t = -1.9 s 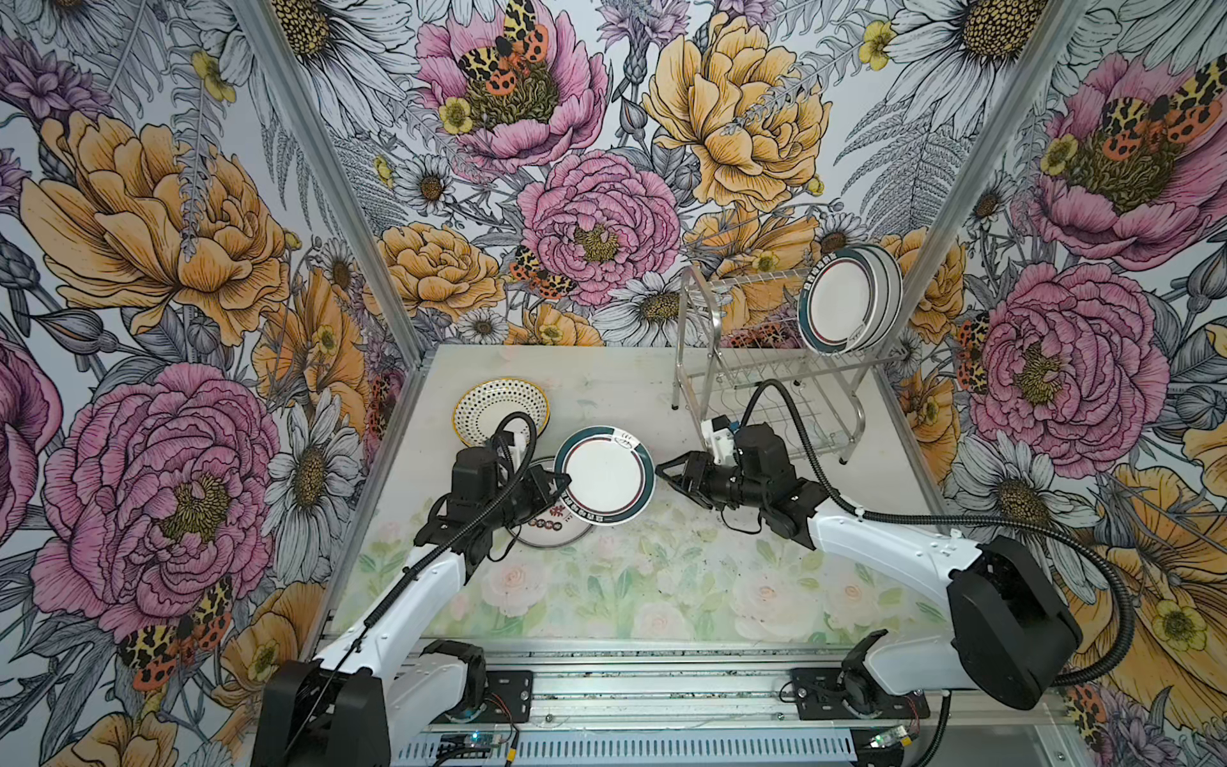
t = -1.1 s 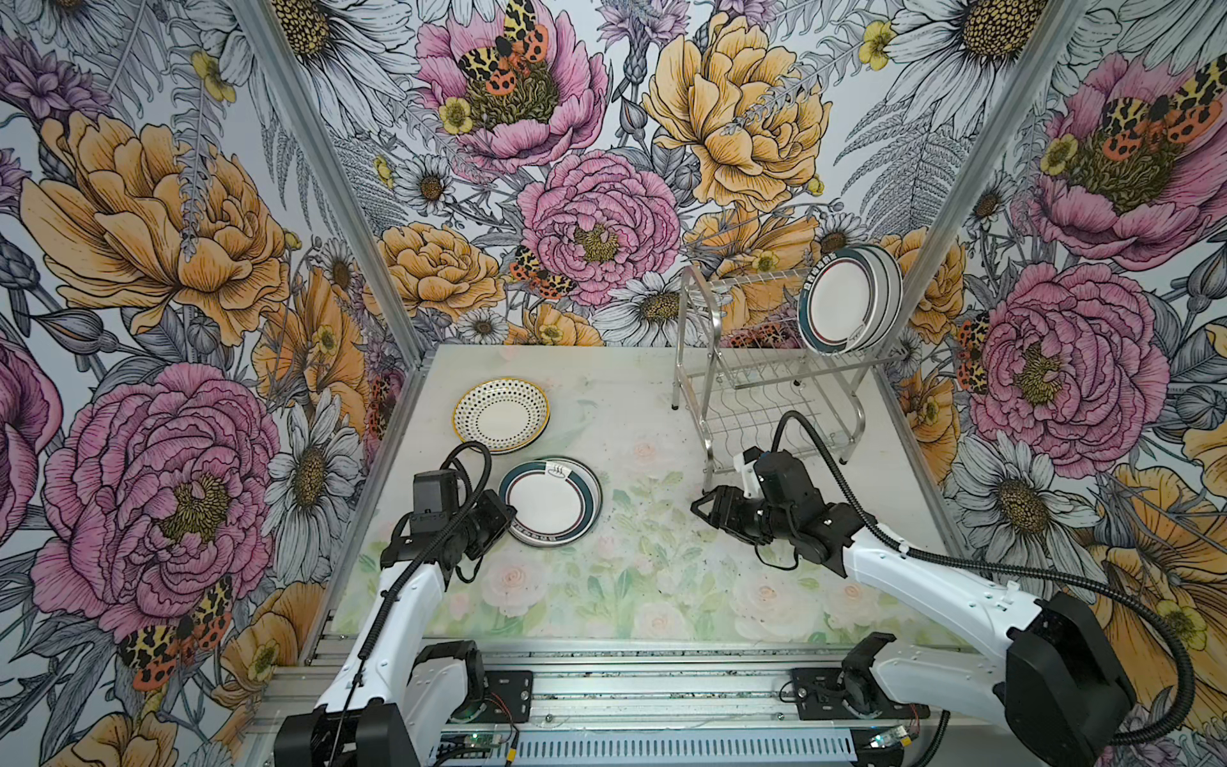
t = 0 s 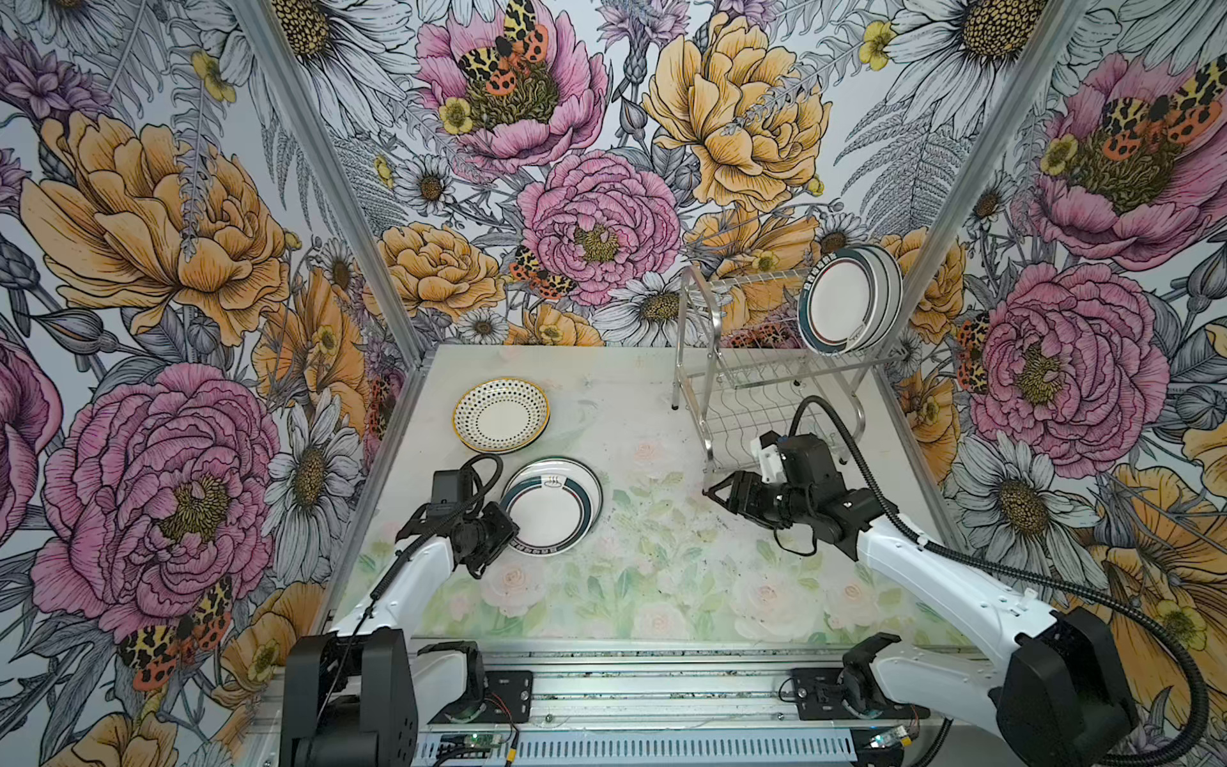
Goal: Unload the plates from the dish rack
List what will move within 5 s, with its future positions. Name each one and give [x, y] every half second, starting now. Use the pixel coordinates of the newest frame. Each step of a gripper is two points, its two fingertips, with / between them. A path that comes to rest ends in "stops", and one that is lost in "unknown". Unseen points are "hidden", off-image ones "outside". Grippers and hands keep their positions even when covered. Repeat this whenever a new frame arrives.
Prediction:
robot's left gripper: [506, 541]/[518, 528] [509, 531]/[527, 513] [510, 522]/[531, 504] [509, 521]/[533, 502] [508, 466]/[550, 438] [513, 450]/[556, 424] [514, 449]/[558, 423] [514, 449]/[558, 423] [520, 445]/[564, 420] [525, 448]/[569, 424] [529, 451]/[573, 427]
robot's right gripper: [710, 492]/[731, 503] [711, 492]/[733, 501] [718, 487]/[740, 496] [745, 454]/[769, 463] [815, 334]/[862, 349] [834, 286]/[883, 306] [837, 284]/[886, 306] [835, 289]/[878, 307] [835, 301]/[865, 311] [848, 305]/[859, 308] [856, 306]/[860, 307]

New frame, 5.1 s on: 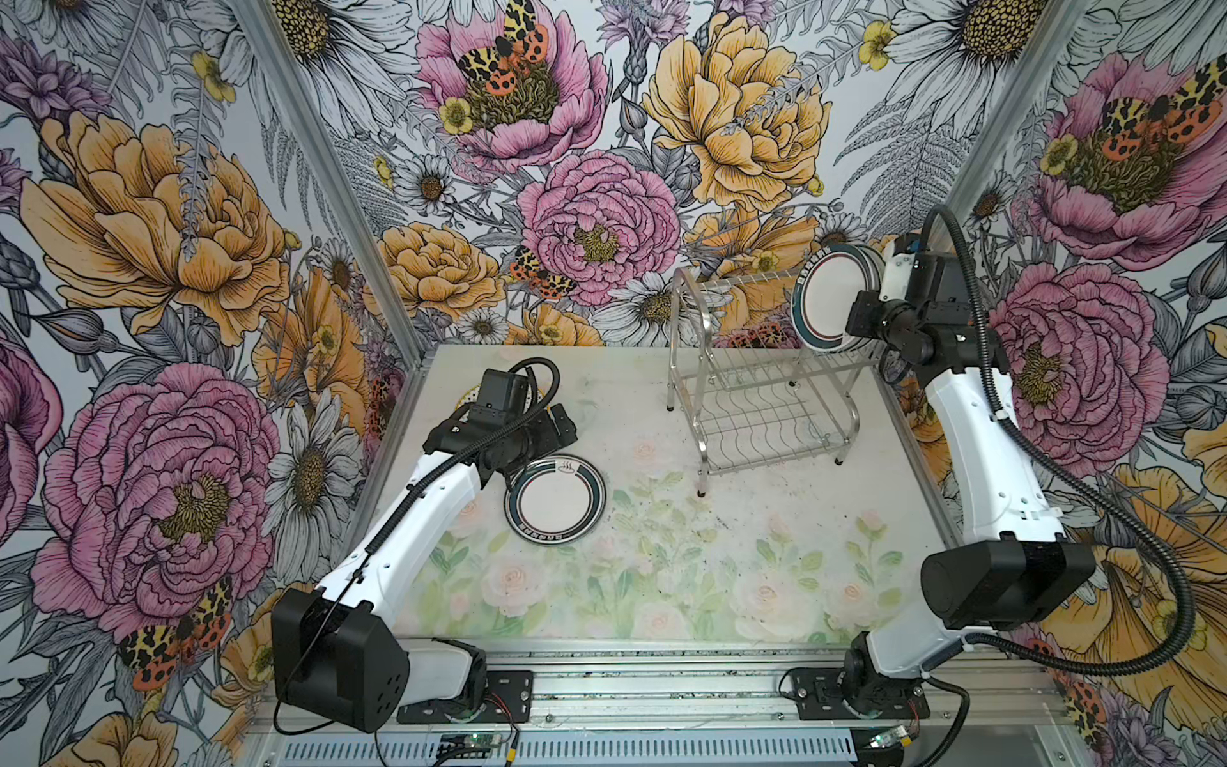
teal-rimmed plate: [832, 299] [842, 228] [913, 265] [845, 429] [745, 499] [667, 488] [622, 472] [607, 472] [599, 474] [575, 485] [558, 499]
robot's left gripper: [531, 452]/[574, 428] [531, 457]/[575, 432] [522, 472]/[568, 450] [528, 481]/[574, 460] [546, 491]/[588, 471] [563, 505]/[598, 488] [564, 496]/[591, 479] [574, 486]/[586, 476] [572, 474]/[574, 472] [546, 487]/[548, 485] [528, 501]/[529, 500]
robot's right gripper: [858, 302]/[861, 303] [872, 242]/[876, 242] [943, 292]/[948, 292] [881, 462]/[884, 463] [778, 518]/[780, 519] [688, 499]/[690, 500] [650, 479]/[651, 480] [633, 481]/[634, 482] [627, 482]/[633, 489] [621, 480]/[637, 493] [635, 481]/[654, 491]

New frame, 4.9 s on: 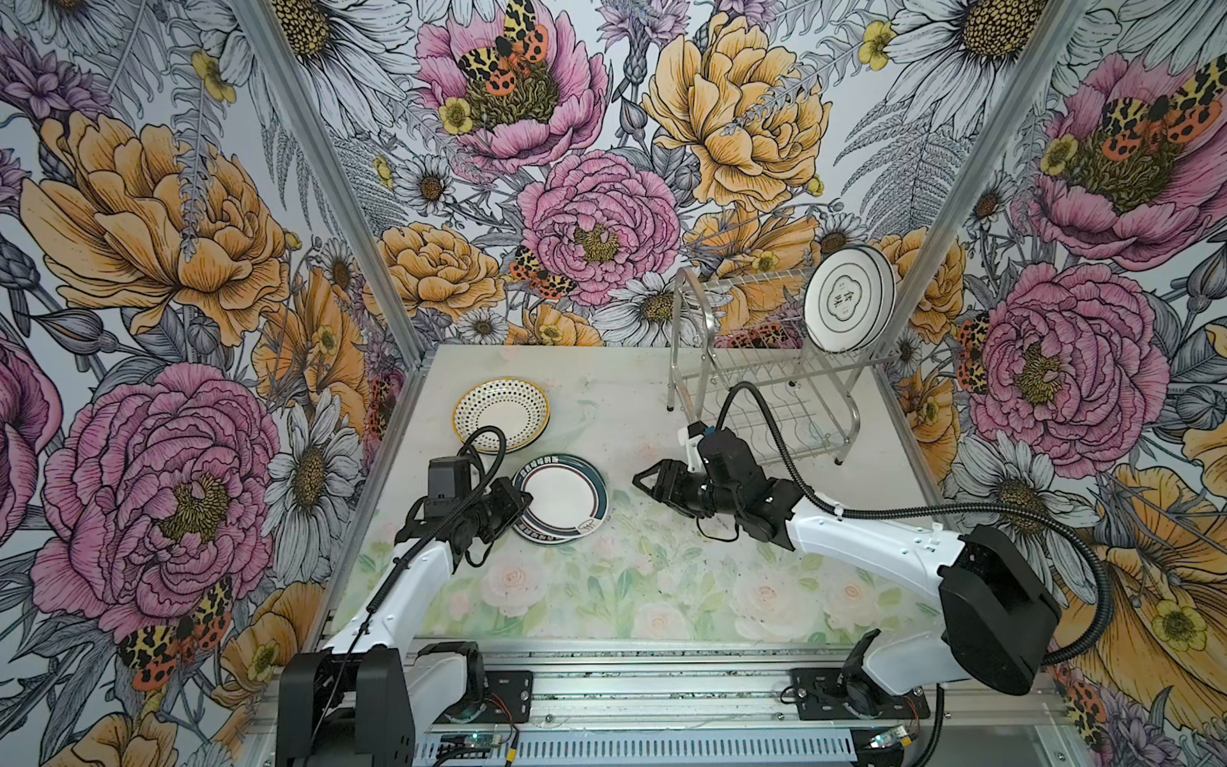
robot's left gripper: [529, 500]/[531, 498] [520, 504]/[522, 502] [520, 500]/[522, 498] [511, 515]/[523, 502] [507, 517]/[527, 500] [509, 518]/[535, 500] [512, 512]/[544, 493] [510, 512]/[544, 493] [517, 479]/[562, 456] stops
robot's right gripper: [635, 479]/[654, 490] [633, 489]/[654, 498] [625, 480]/[646, 484] [626, 467]/[645, 467] [681, 440]/[704, 434] [760, 413]/[793, 417] [779, 411]/[822, 417] [808, 396]/[863, 406] [857, 319]/[915, 341] [837, 298]/[888, 319] [838, 300]/[885, 321]

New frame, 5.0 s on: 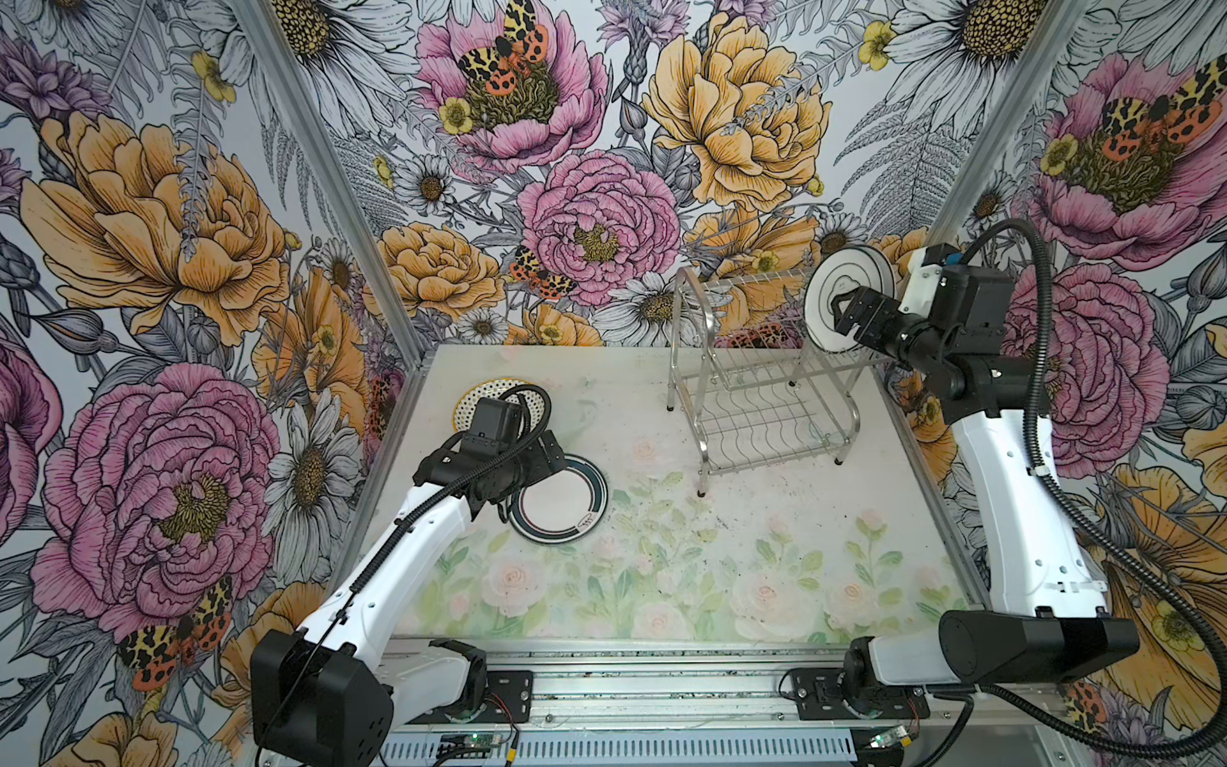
white plate with center emblem: [846, 299] [846, 299] [846, 299] [846, 299] [846, 299] [846, 299] [846, 299] [844, 298] [844, 279] [853, 246] [885, 278]
robot's right gripper: [838, 300]/[885, 321] [841, 303]/[885, 321] [843, 309]/[875, 321] [855, 305]/[890, 318] [856, 304]/[889, 316] [848, 309]/[879, 321] [849, 310]/[868, 316] [862, 307]/[868, 309] [869, 305]/[873, 306] [877, 260]/[880, 261] [930, 277]/[934, 277]

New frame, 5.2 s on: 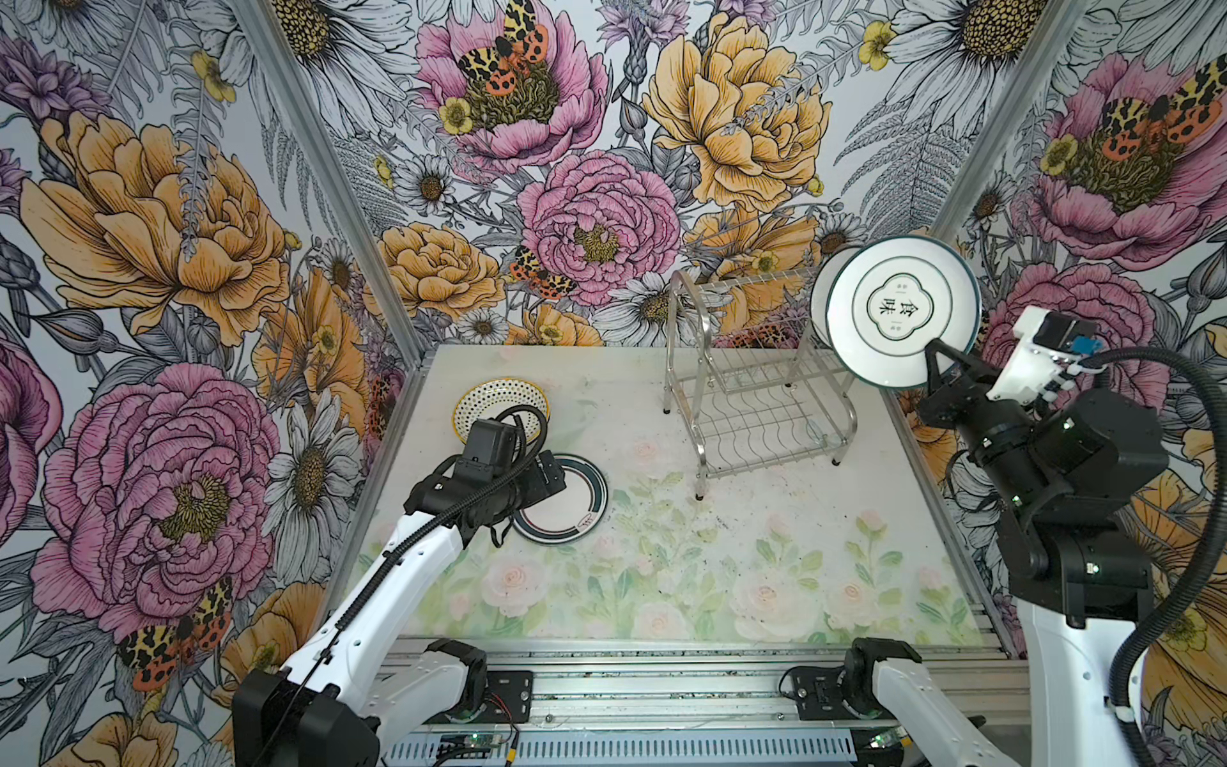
white plate with center emblem: [903, 311] [811, 437] [750, 487] [711, 490] [680, 484] [660, 478] [633, 482] [599, 490] [565, 497] [556, 495] [554, 493]
robot's left gripper: [518, 496]/[563, 473] [545, 505]/[591, 487] [581, 502]/[625, 489] [612, 502]/[650, 493] [625, 499]/[648, 491] [625, 494]/[633, 491] [613, 496]/[617, 494] [564, 499]/[566, 498] [531, 514]/[532, 512] stops
robot's right gripper: [929, 342]/[932, 343] [840, 458]/[842, 459] [783, 499]/[784, 500] [736, 506]/[738, 507] [708, 490]/[709, 491] [686, 490]/[687, 491] [668, 490]/[676, 497] [672, 481]/[688, 490] [733, 479]/[758, 487] [803, 434]/[845, 445] [855, 368]/[907, 381]

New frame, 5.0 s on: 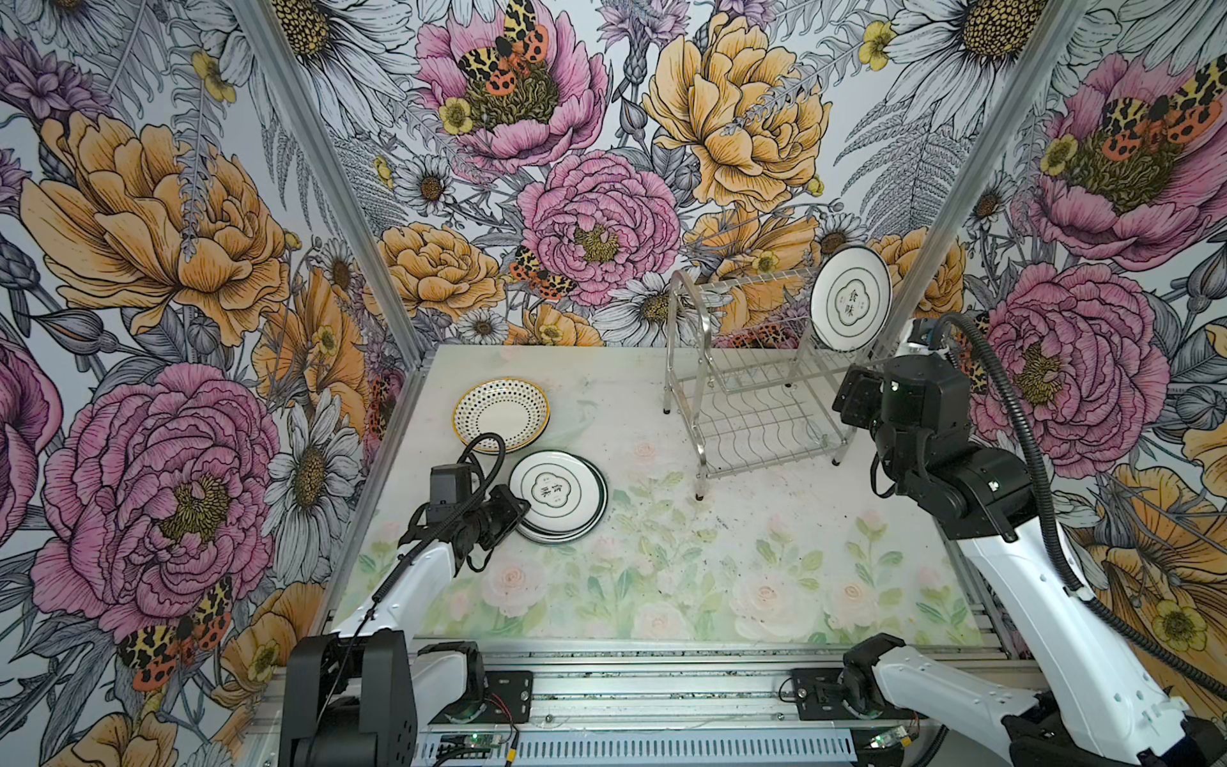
white plate with center emblem: [851, 297] [851, 297] [851, 297] [851, 297] [850, 297] [846, 296] [845, 295] [860, 297] [890, 300] [920, 303] [834, 448]
robot's left gripper: [527, 508]/[529, 505] [516, 521]/[530, 507] [499, 525]/[530, 492] [493, 528]/[525, 493] [484, 534]/[517, 497] [480, 537]/[512, 498] [480, 539]/[512, 500] [480, 539]/[512, 500] [479, 540]/[512, 500] [479, 532]/[511, 493] [484, 529]/[516, 492]
robot's right gripper: [855, 368]/[907, 381] [875, 321]/[927, 334] [874, 300]/[920, 315] [868, 301]/[909, 316] [862, 297]/[889, 308] [863, 303]/[872, 307] [864, 307]/[868, 308] [872, 302]/[876, 303] [900, 258]/[904, 259] [932, 331]/[937, 333] [852, 468]/[855, 470]

